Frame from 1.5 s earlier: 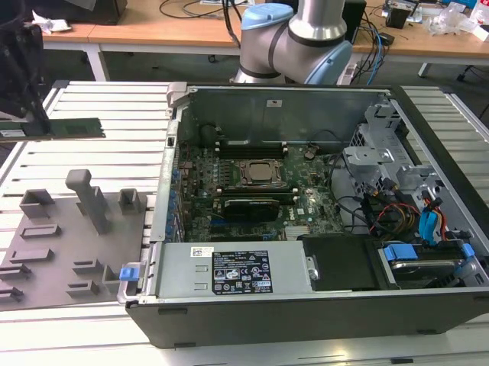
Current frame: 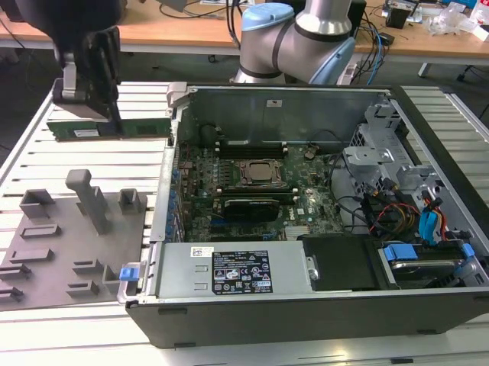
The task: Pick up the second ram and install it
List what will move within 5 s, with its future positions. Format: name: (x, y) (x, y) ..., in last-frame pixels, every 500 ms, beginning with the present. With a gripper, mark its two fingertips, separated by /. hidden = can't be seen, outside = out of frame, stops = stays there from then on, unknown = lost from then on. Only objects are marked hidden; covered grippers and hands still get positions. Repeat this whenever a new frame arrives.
green RAM stick: (109, 130) (130, 129) (150, 128) (171, 128) (187, 125) (200, 121) (214, 117) (227, 114) (240, 113) (250, 111) (259, 110)
black robot gripper: (109, 134)/(111, 129) (129, 134)/(131, 128) (149, 133)/(151, 128) (169, 132)/(171, 127) (186, 130)/(187, 124) (200, 126)/(201, 120) (213, 122)/(214, 117) (227, 119)/(228, 114) (239, 117)/(240, 112) (250, 116)/(250, 110) (259, 114)/(258, 109)

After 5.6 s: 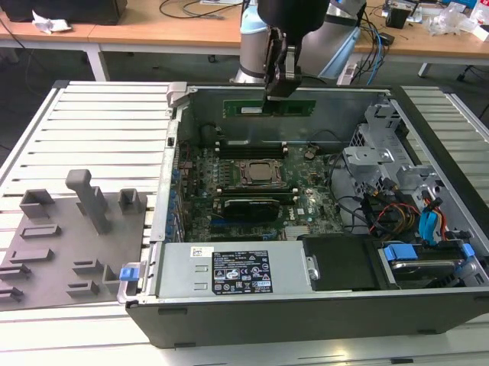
green RAM stick: (269, 108) (278, 111) (280, 121) (279, 127) (279, 132) (279, 133) (278, 134) (278, 135) (278, 136) (277, 138) (277, 141)
black robot gripper: (270, 113)/(269, 108) (279, 115)/(277, 110) (280, 125)/(279, 120) (280, 131)/(279, 126) (280, 135)/(278, 130) (279, 136)/(278, 131) (279, 137)/(278, 132) (279, 138)/(277, 133) (279, 139)/(277, 135) (278, 141)/(277, 137) (278, 144)/(276, 139)

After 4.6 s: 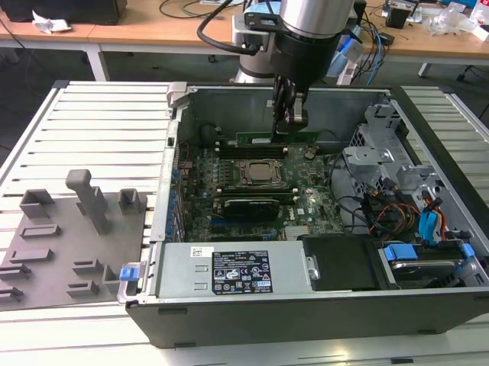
green RAM stick: (277, 139) (277, 142) (277, 145) (276, 148) (276, 150) (276, 152) (276, 152) (276, 153) (276, 155) (275, 157) (275, 159)
black robot gripper: (278, 142)/(277, 137) (278, 145)/(276, 140) (277, 147)/(275, 143) (277, 150)/(275, 146) (276, 153)/(275, 148) (276, 154)/(274, 150) (276, 155)/(274, 151) (276, 156)/(274, 152) (276, 158)/(274, 153) (275, 160)/(274, 156) (275, 162)/(273, 157)

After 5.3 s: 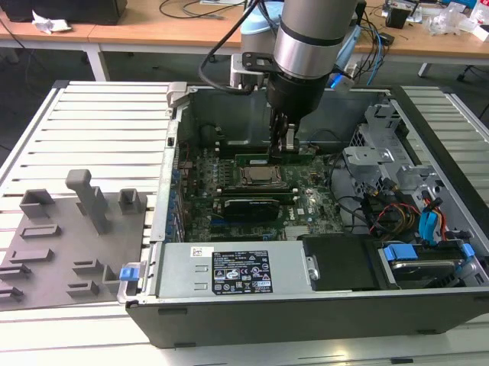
green RAM stick: (274, 160) (274, 161) (274, 162) (273, 164) (272, 166) (272, 168) (271, 169) (270, 171) (269, 173) (267, 174) (266, 175)
black robot gripper: (274, 163)/(273, 159) (274, 164)/(272, 160) (274, 165)/(272, 161) (273, 167)/(272, 162) (272, 168)/(271, 164) (272, 170)/(270, 165) (271, 172)/(269, 167) (270, 173)/(268, 169) (268, 175)/(267, 170) (267, 176)/(266, 172) (265, 178)/(264, 173)

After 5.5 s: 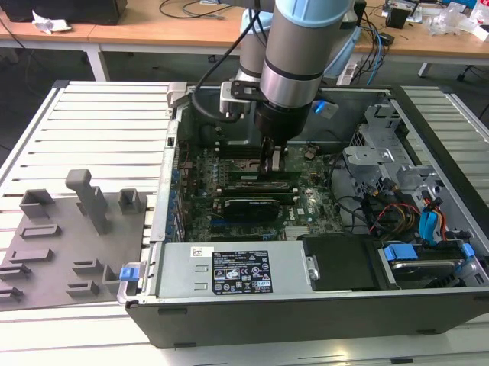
green RAM stick: (264, 177) (264, 179) (264, 180) (263, 181) (263, 182) (262, 183) (260, 185) (259, 187) stops
black robot gripper: (264, 179)/(263, 175) (263, 181)/(262, 177) (263, 182)/(262, 178) (263, 183)/(262, 179) (262, 184)/(261, 180) (261, 186)/(260, 181) (260, 187)/(259, 183) stops

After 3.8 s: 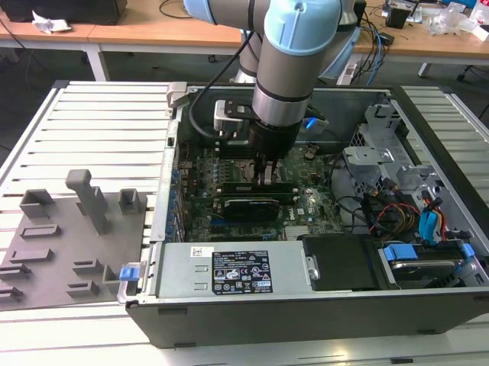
black robot gripper: (258, 190)/(258, 185) (258, 190)/(258, 185) (258, 191)/(258, 186) (258, 191)/(258, 186) (258, 191)/(258, 186) (258, 190)/(258, 184) (259, 189)/(258, 181) (259, 188)/(258, 179) (259, 184)/(258, 174) (260, 177)/(259, 168) (261, 173)/(259, 164)

